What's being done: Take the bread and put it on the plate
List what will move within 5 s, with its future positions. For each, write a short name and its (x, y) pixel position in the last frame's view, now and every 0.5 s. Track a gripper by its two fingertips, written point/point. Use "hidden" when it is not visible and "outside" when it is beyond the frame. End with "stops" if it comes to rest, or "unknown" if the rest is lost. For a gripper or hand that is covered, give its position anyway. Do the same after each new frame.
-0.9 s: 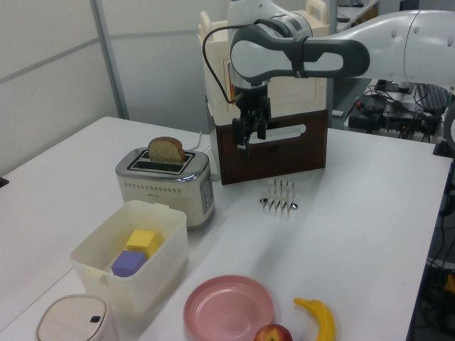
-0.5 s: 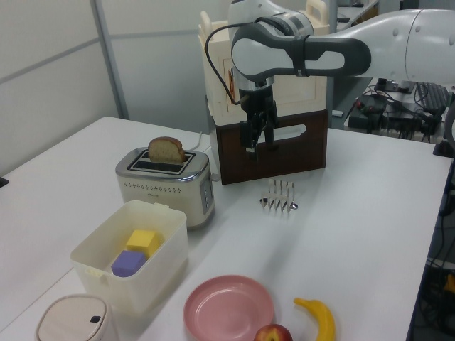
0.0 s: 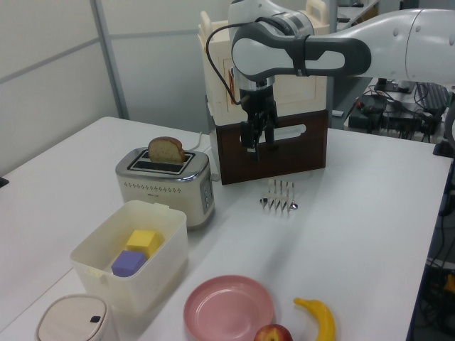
slice of bread: (166, 161) (166, 161) (166, 161) (166, 161) (166, 161) (166, 161) (166, 161) (166, 161) (166, 159) (164, 151) (160, 125)
gripper: (269, 143)/(255, 159) (269, 143)/(255, 160) (258, 138)/(243, 154) (242, 133)/(225, 149) (220, 129)/(200, 142) (204, 131)/(184, 143) (191, 143)/(172, 154) (184, 147)/(174, 152) (179, 148)/(177, 149) (177, 139)/(175, 140) (174, 113)/(172, 113)

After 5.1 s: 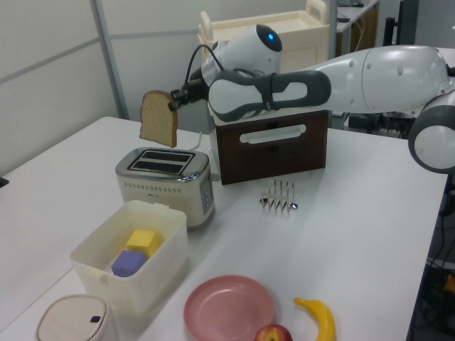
slice of bread: (159, 119) (177, 120) (194, 167) (209, 209) (221, 246) (225, 272) (223, 293) (221, 301) (219, 304) (221, 306) (230, 311)
gripper: (173, 106)/(171, 106) (192, 104)/(190, 104) (204, 141)/(202, 141) (210, 183)/(208, 184) (215, 218)/(213, 219) (217, 243)/(216, 245) (214, 264)/(213, 266) (212, 272)/(211, 274) (210, 275)/(209, 277) (212, 269)/(208, 280) (222, 236)/(209, 260)

